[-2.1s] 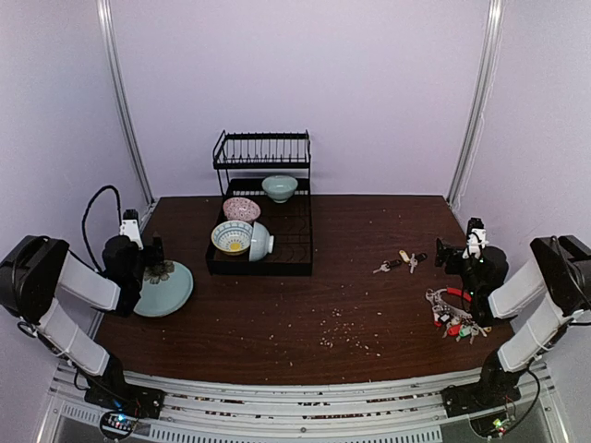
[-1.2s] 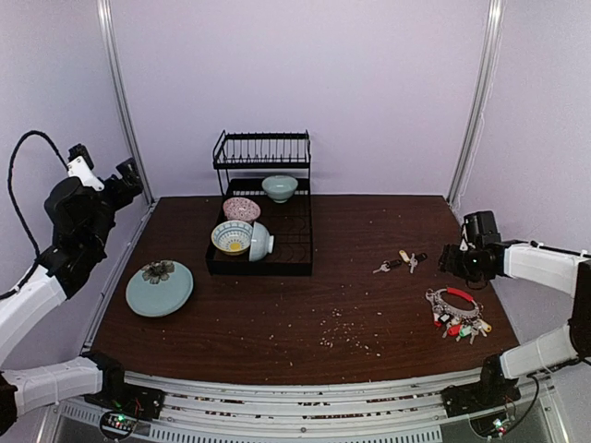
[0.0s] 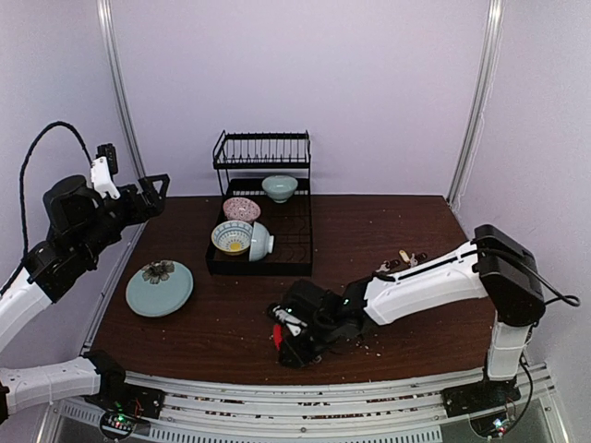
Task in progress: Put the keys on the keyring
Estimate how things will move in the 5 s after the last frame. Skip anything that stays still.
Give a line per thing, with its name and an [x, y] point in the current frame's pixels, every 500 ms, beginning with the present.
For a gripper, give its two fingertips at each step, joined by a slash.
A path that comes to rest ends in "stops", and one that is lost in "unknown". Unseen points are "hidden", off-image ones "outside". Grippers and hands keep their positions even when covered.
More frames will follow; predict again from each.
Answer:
large keyring with red grip and keys: [292, 339] [275, 352] [272, 355] [272, 355] [270, 349] [267, 332] [285, 330] [290, 329] [292, 328] [289, 303] [279, 277]
robot's left gripper: [135, 187]/[167, 178] [164, 212]/[192, 210] [190, 276]/[217, 279] [189, 279]/[217, 282] [189, 281]/[218, 285] [206, 266]/[222, 273] [242, 276]/[248, 289] [250, 289]/[252, 301] [264, 303]/[266, 316] [228, 259]/[239, 279] [260, 275]/[273, 287]
robot's right gripper: [283, 361]/[295, 353] [275, 336]/[289, 326] [278, 340]/[291, 324] [263, 341]/[269, 331] [267, 341]/[267, 341] [266, 308]/[266, 308] [281, 295]/[281, 295] [291, 288]/[291, 288] [288, 295]/[288, 295] [301, 255]/[301, 255] [296, 248]/[296, 248]

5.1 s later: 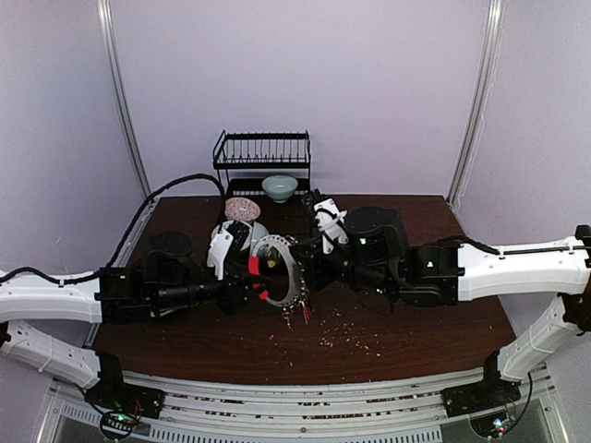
large keyring with red grip and keys: [278, 272] [274, 277] [279, 300] [274, 297] [268, 278] [269, 278] [269, 278] [267, 279] [269, 279] [273, 281] [270, 292]
robot's left gripper: [261, 275]/[269, 281] [251, 274]/[252, 275] [252, 299]/[252, 301] [252, 288]/[252, 289] [245, 274]/[245, 276] [244, 274]/[245, 276] [244, 275]/[244, 277] [243, 275]/[243, 277] [242, 275]/[243, 277] [249, 279]/[249, 281] [238, 292]/[238, 294]
robot's right gripper: [295, 247]/[295, 247] [284, 269]/[303, 253] [311, 291]/[316, 265] [303, 297]/[306, 284] [291, 281]/[293, 277] [293, 278]/[296, 271] [289, 270]/[290, 268] [289, 273]/[292, 266] [289, 270]/[289, 270] [297, 265]/[297, 265] [310, 261]/[316, 247]

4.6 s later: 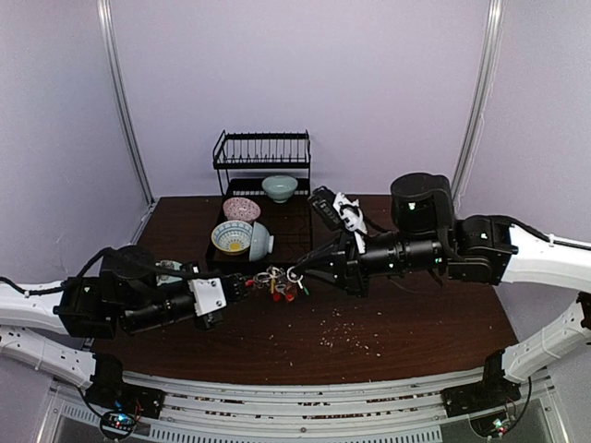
large keyring with red grip and keys: [273, 281] [269, 297] [253, 269] [251, 252] [251, 244] [248, 236] [248, 230] [247, 225] [244, 217] [242, 211] [241, 210]
robot's left gripper: [249, 280]/[250, 282] [237, 296]/[237, 298] [233, 262]/[234, 263] [235, 253]/[235, 253] [233, 243]/[234, 244] [232, 237]/[232, 237] [233, 230]/[233, 231] [230, 227]/[230, 227] [228, 218]/[229, 219] [226, 213]/[227, 213] [226, 212]/[226, 213]
robot's right gripper: [299, 265]/[300, 262] [308, 266]/[314, 251] [329, 265]/[336, 249] [309, 282]/[313, 266] [294, 283]/[296, 273] [276, 288]/[277, 281] [264, 278]/[267, 272] [261, 263]/[265, 258] [268, 275]/[271, 269] [257, 270]/[261, 265] [258, 253]/[262, 249]

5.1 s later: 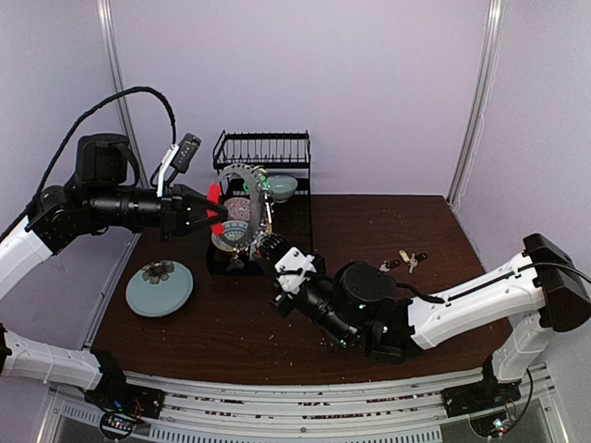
large keyring with red grip and keys: [241, 210] [240, 210] [242, 214] [244, 218] [246, 221] [245, 262] [248, 296] [273, 284] [277, 294] [283, 300] [291, 305]
robot's left gripper: [226, 212]/[226, 213] [225, 212]/[226, 213] [224, 211]/[224, 212] [222, 211]/[222, 212] [228, 226]/[228, 227] [208, 237]/[219, 247] [215, 231]/[218, 236] [234, 254]/[246, 280] [257, 284]/[268, 304] [263, 292]/[263, 293] [273, 305]/[276, 316]
robot's right gripper: [258, 252]/[263, 248] [257, 245]/[261, 241] [251, 247]/[259, 239] [258, 241]/[258, 241] [271, 252]/[271, 252] [277, 259]/[277, 259] [269, 273]/[269, 273] [286, 256]/[286, 256] [289, 276]/[289, 276] [290, 280]/[290, 280] [295, 290]/[295, 290]

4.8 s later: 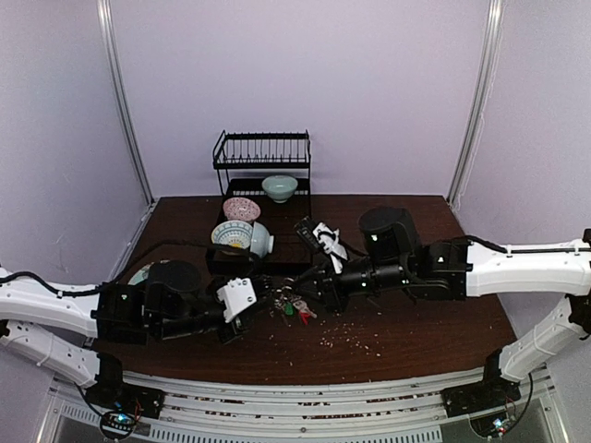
large keyring with red grip and keys: [288, 301] [299, 314] [287, 330] [280, 336] [284, 337] [292, 339] [265, 333] [269, 325] [274, 318] [281, 311] [287, 306]
robot's left gripper: [269, 302]/[269, 303] [258, 292]/[268, 332] [263, 269]/[265, 280] [280, 296]/[281, 305] [281, 295]/[282, 306] [284, 304]/[285, 316] [270, 282]/[272, 294] [254, 252]/[259, 265] [270, 259]/[273, 275] [281, 258]/[283, 277] [284, 262]/[285, 279]
robot's right gripper: [291, 285]/[291, 285] [303, 284]/[303, 284] [293, 307]/[293, 307] [288, 302]/[288, 302] [285, 302]/[285, 302] [283, 299]/[283, 299] [286, 292]/[286, 292] [289, 281]/[289, 281] stops

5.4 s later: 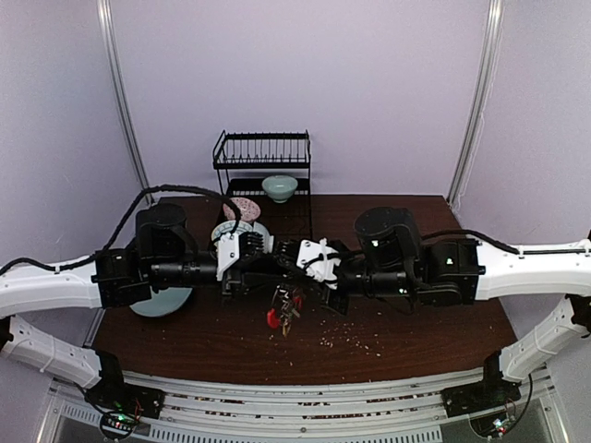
robot's left gripper: [280, 262]/[281, 277] [280, 265]/[281, 279] [280, 266]/[281, 280] [277, 262]/[278, 274] [279, 265]/[280, 275] [281, 271]/[281, 271] [275, 263]/[275, 263] [275, 274]/[275, 274] [276, 270]/[276, 270] [274, 270]/[274, 270] [278, 260]/[279, 265]
robot's right gripper: [287, 280]/[287, 280] [286, 274]/[286, 274] [285, 273]/[285, 273] [285, 272]/[285, 272] [285, 275]/[285, 275] [287, 274]/[287, 274] [284, 276]/[288, 261] [293, 268]/[295, 255] [280, 274]/[281, 264] [282, 269]/[282, 265] [286, 264]/[286, 264]

